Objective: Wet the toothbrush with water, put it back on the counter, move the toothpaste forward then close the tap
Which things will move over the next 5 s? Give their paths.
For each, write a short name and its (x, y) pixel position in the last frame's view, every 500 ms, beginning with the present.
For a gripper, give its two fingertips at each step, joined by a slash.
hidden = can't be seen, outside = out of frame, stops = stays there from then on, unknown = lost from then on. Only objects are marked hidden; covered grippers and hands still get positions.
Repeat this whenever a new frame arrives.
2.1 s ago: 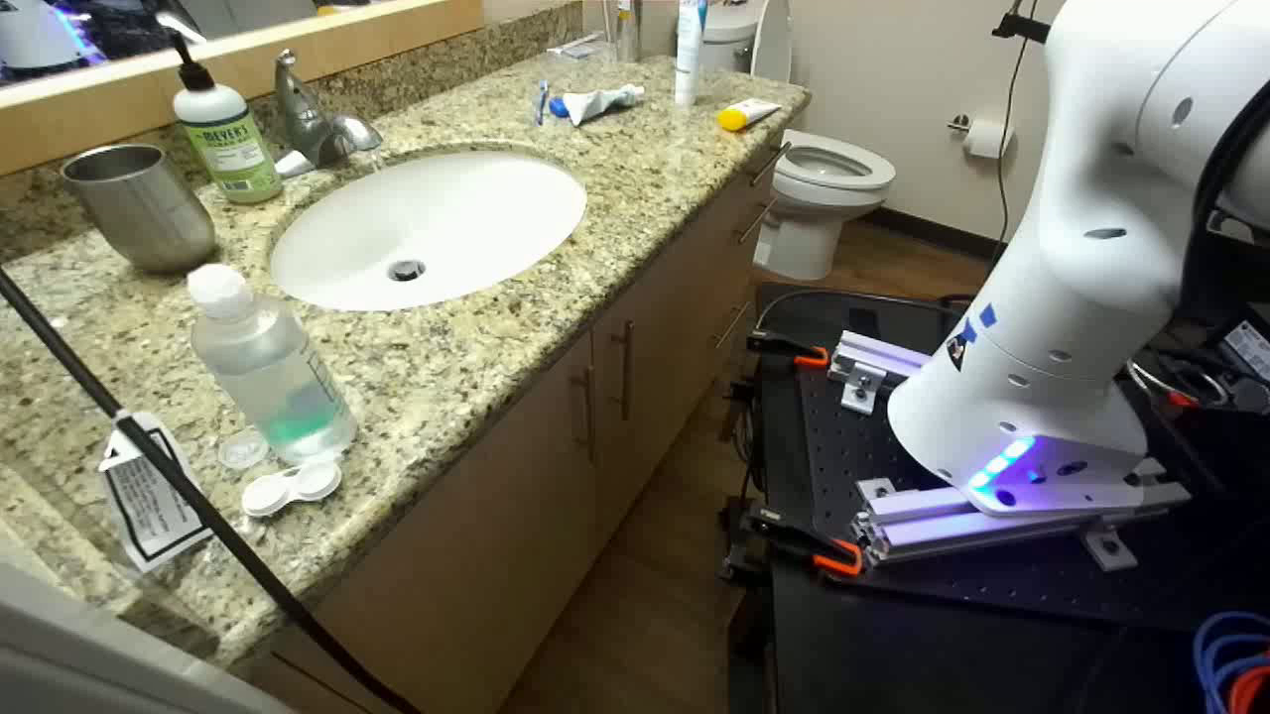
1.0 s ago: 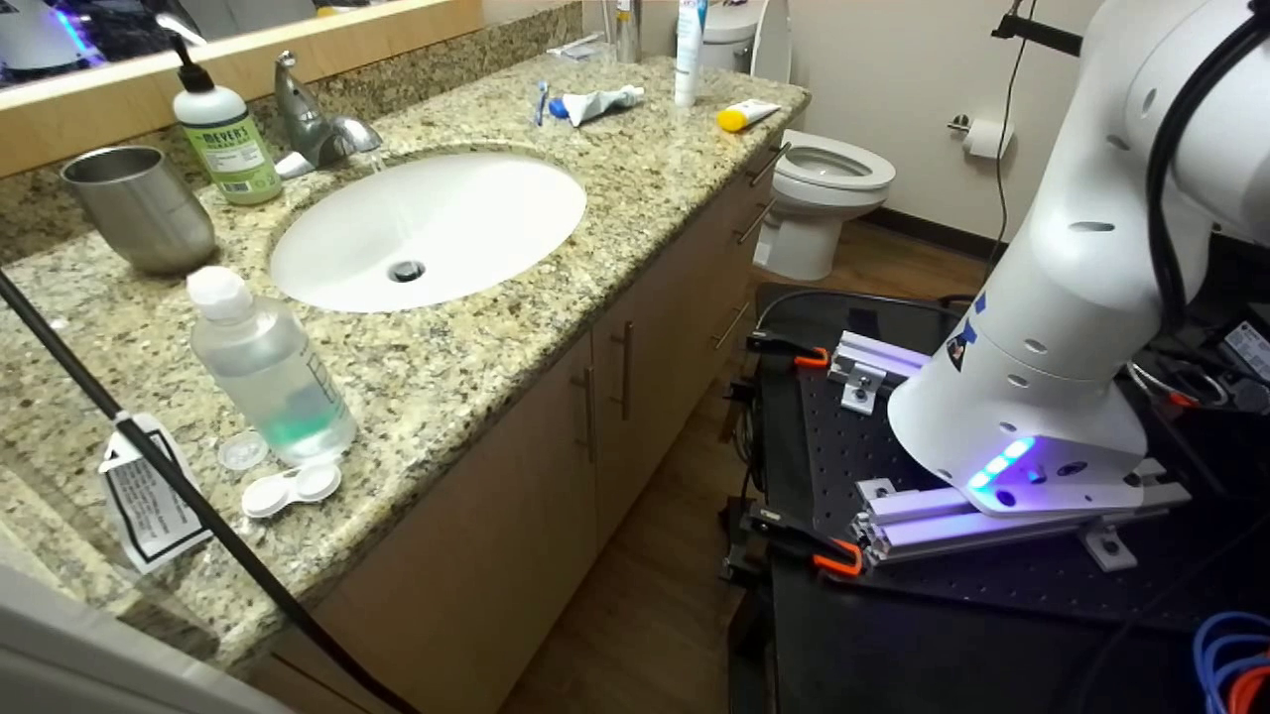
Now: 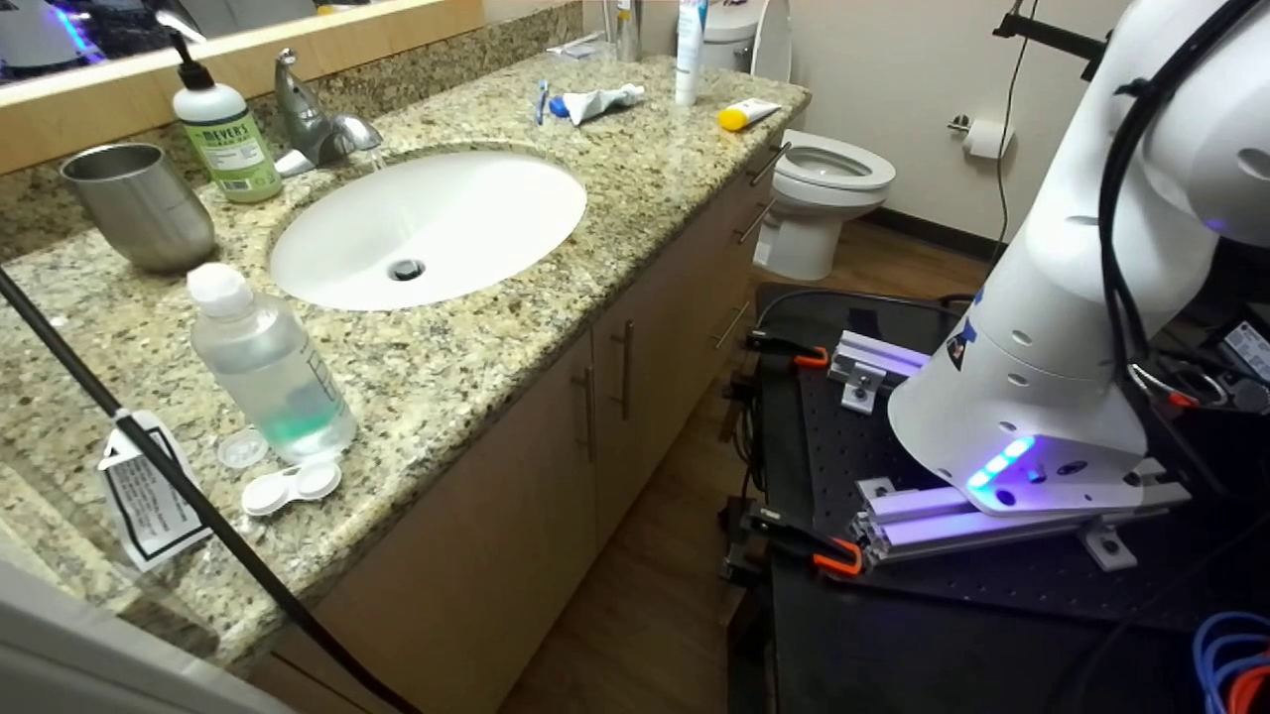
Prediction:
gripper: outside outside outside (562, 23)/(497, 24) (559, 63)/(504, 58) (561, 83)/(506, 78) (553, 95)/(498, 89) (545, 99)/(493, 89) (549, 115)/(498, 108) (553, 118)/(502, 111) (563, 117)/(514, 110)

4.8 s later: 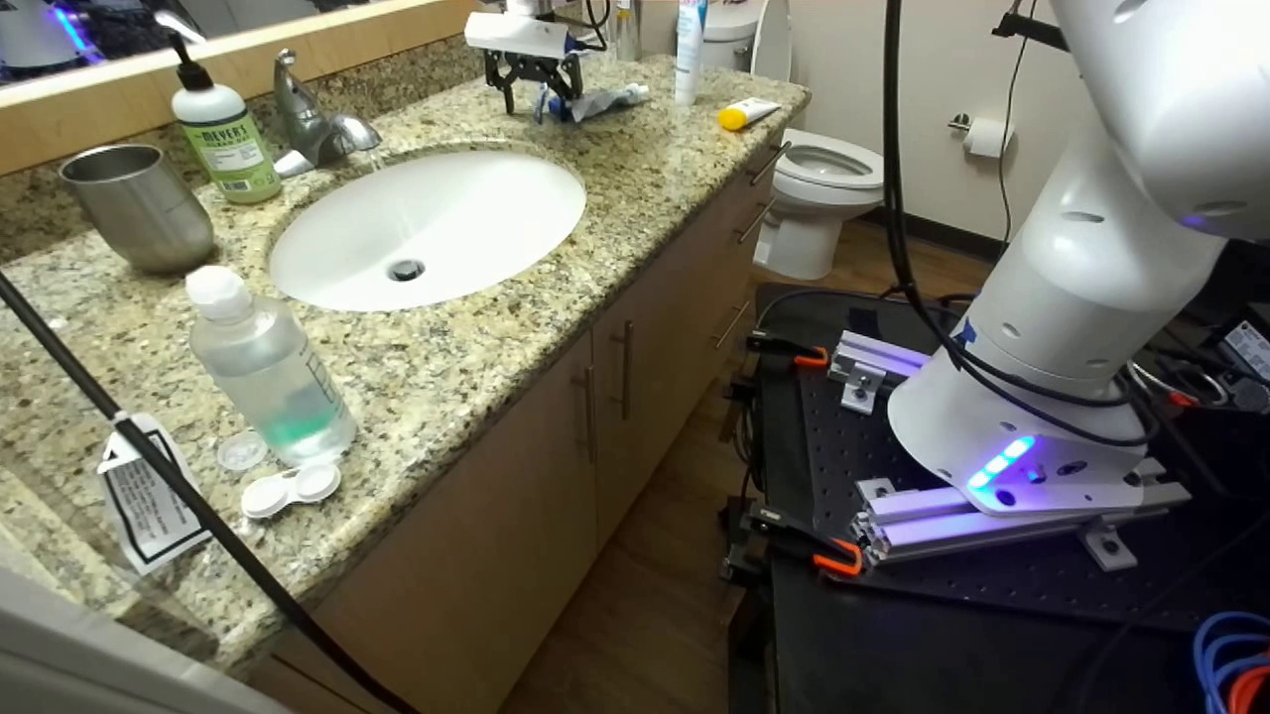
blue toothbrush: (542, 103) (542, 103) (546, 105) (510, 75) (538, 63) (542, 91) (513, 163) (473, 170) (428, 192) (406, 193) (389, 191)
gripper: (562, 118)/(513, 112) (561, 116)/(526, 112) (547, 123)/(539, 122) (497, 92)/(491, 91) (544, 74)/(538, 75) (561, 85)/(555, 86) (529, 177)/(523, 180) (511, 176)/(506, 179) (437, 211)/(431, 213) (400, 218)/(394, 220) (402, 215)/(396, 217)

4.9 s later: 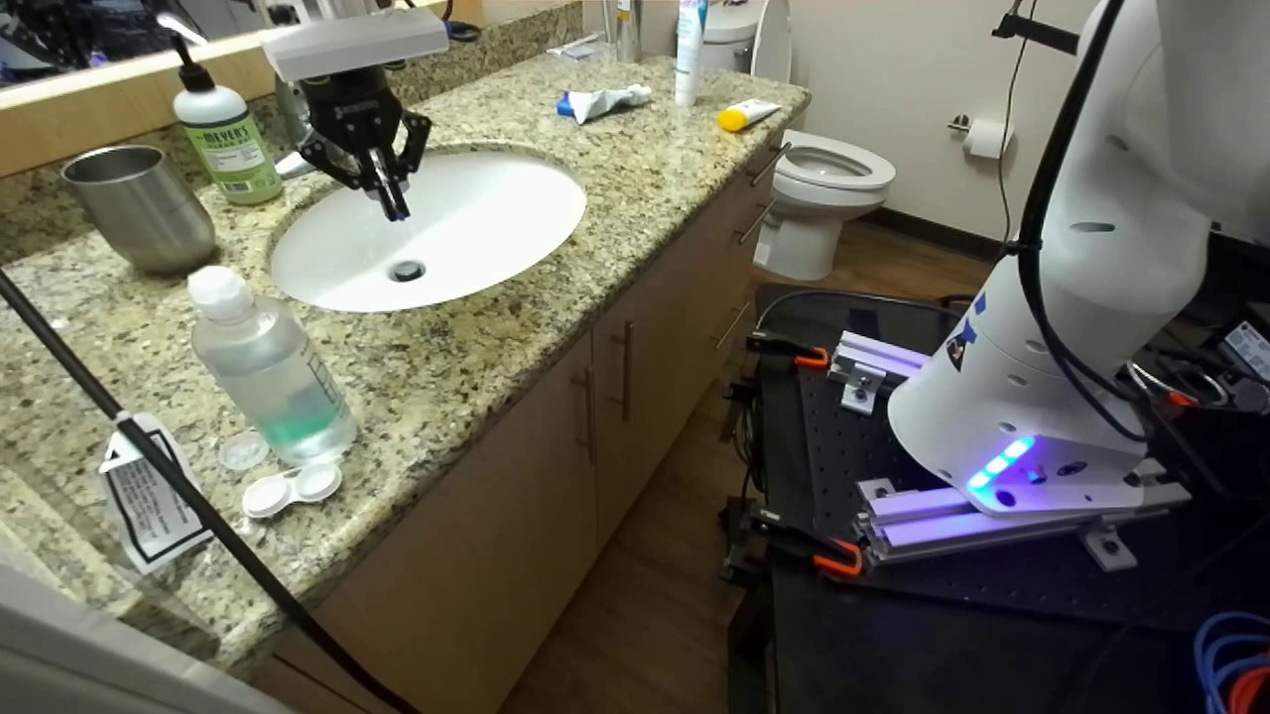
blue toothbrush: (387, 194) (401, 173) (401, 178) (396, 182) (391, 186) (391, 186) (398, 171) (421, 141) (409, 105) (422, 54) (506, 28)
gripper: (402, 215)/(396, 217) (415, 194)/(408, 196) (415, 202)/(409, 204) (407, 212)/(400, 214) (404, 211)/(398, 213) (404, 211)/(398, 213) (406, 194)/(399, 195) (433, 157)/(426, 158) (408, 115)/(400, 114) (409, 63)/(402, 61) (486, 36)/(480, 33)

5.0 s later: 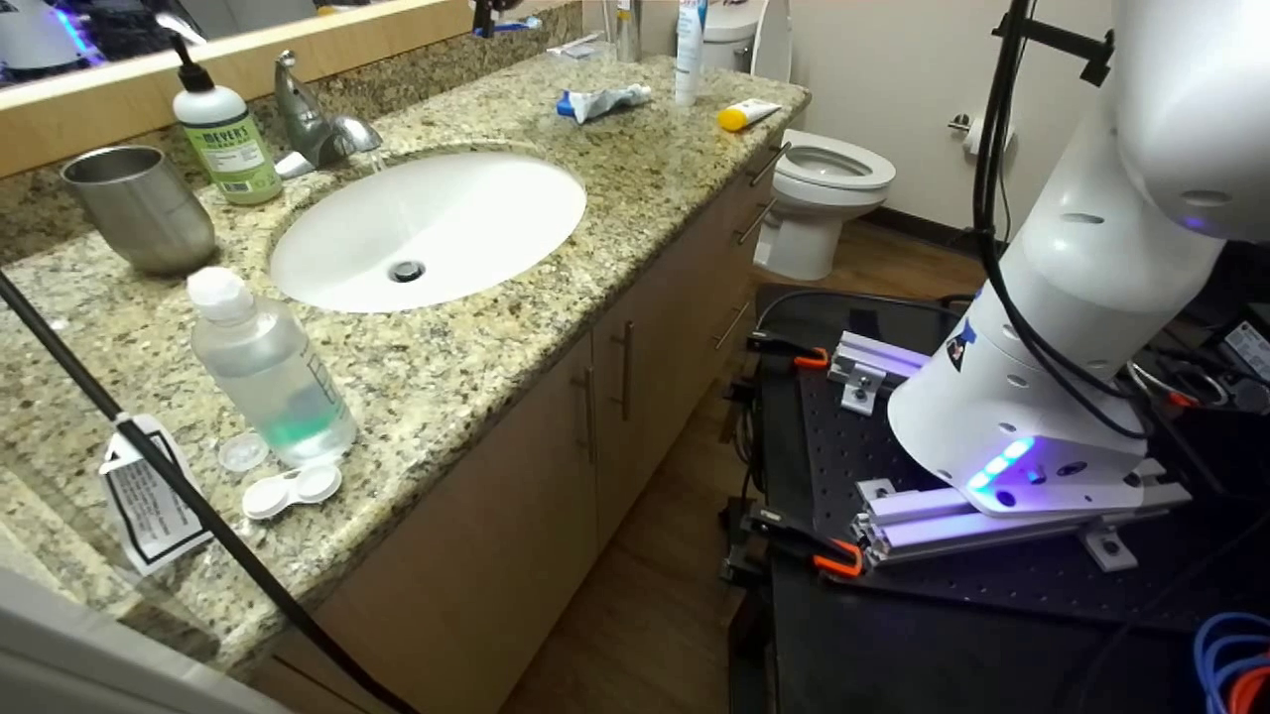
blue toothbrush: (506, 28) (521, 46) (536, 65) (532, 93) (531, 102) stops
gripper: (486, 36)/(480, 33) (510, 66)/(506, 64) (522, 84)/(518, 82) (524, 86)/(508, 79) (530, 65)/(488, 46) (561, 18)/outside (618, 28)/(566, 17) (626, 59)/(577, 47) (638, 83)/(591, 74) (629, 107)/(584, 97) (619, 113)/(591, 107)

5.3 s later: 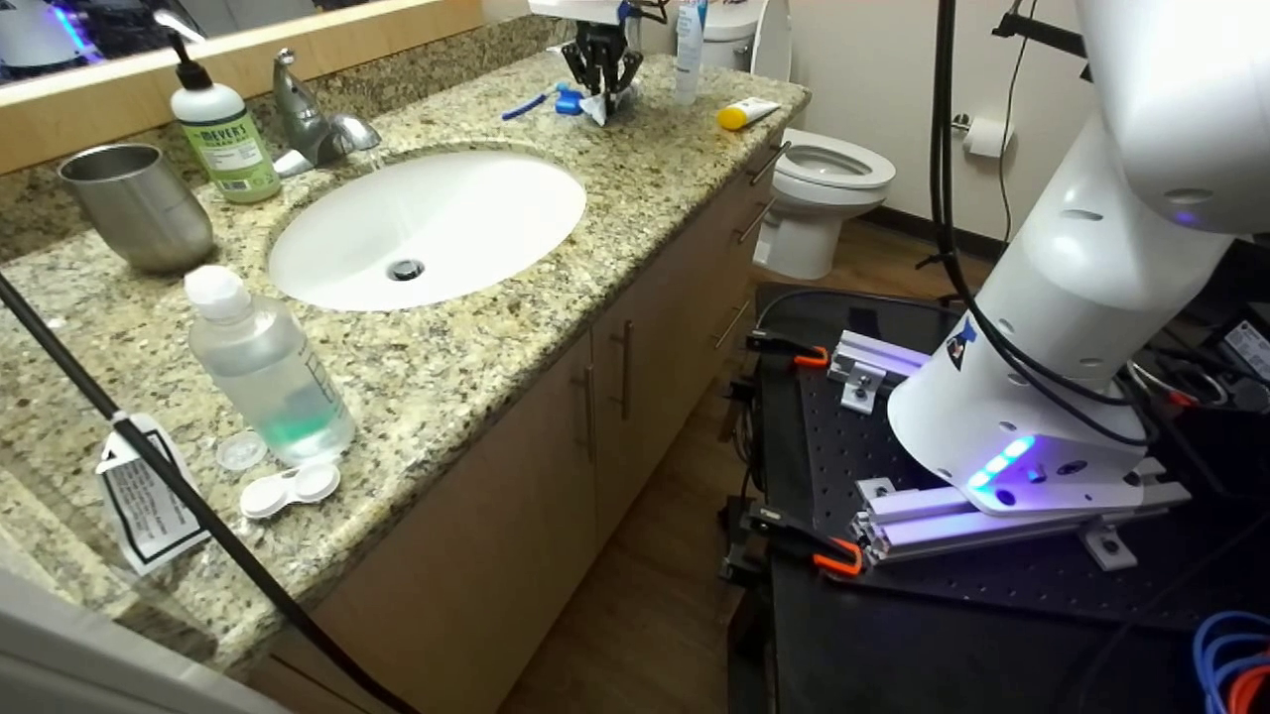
white toothpaste tube: (607, 101) (633, 30) hidden (621, 6) (567, 37) (532, 50) (520, 43) (512, 49) (511, 65) (528, 75) (536, 90)
gripper: (610, 114)/(599, 112) (648, 36)/(640, 37) outside outside (559, 79)/(552, 79) (538, 25)/(531, 24) (534, 37)/(528, 35) (503, 75)/(497, 72) (511, 76)/(506, 73) (529, 79)/(524, 77) (542, 87)/(518, 75)

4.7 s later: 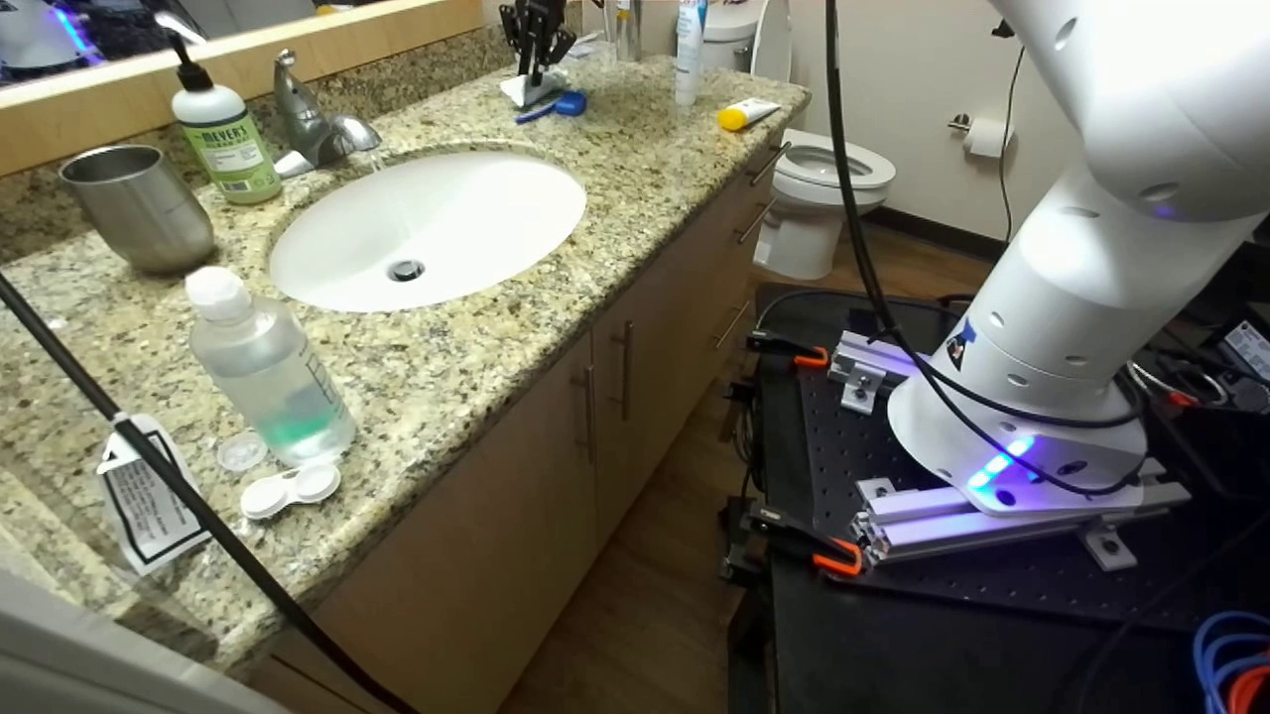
gripper: (536, 86)/(524, 80) (549, 85)/(513, 72) (581, 7)/(519, 9) outside (526, 27)/(456, 33) (455, 40)/(380, 42) (375, 29)/(290, 7) (354, 35)/(268, 8) (352, 63)/(270, 38) (369, 75)/(289, 54) (372, 76)/(292, 54)

